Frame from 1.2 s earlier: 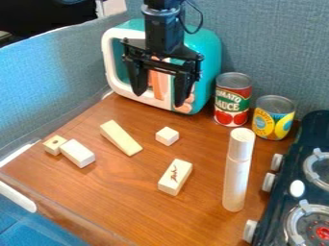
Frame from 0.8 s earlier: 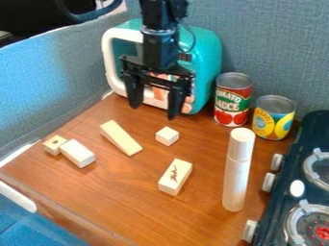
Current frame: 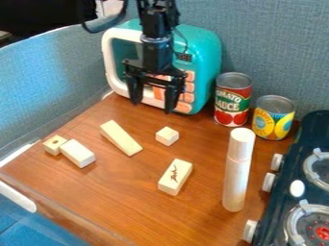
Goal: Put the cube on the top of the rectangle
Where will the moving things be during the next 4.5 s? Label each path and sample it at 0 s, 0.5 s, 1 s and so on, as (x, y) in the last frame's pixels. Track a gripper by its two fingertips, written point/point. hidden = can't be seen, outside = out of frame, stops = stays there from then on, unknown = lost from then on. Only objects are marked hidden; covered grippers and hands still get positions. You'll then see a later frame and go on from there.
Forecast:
small wooden cube: (167, 136) (167, 136) (167, 136) (167, 136) (164, 138) (158, 120) (155, 117) (160, 142) (166, 159) (171, 172)
black robot gripper: (135, 105)/(168, 114) (151, 115)/(181, 122) (152, 125)/(181, 132) (153, 136)/(180, 142) (154, 139)/(175, 145) (145, 121)/(170, 128) (141, 118)/(168, 127) (146, 144)/(172, 153) (153, 160)/(177, 169) (158, 174)/(182, 182)

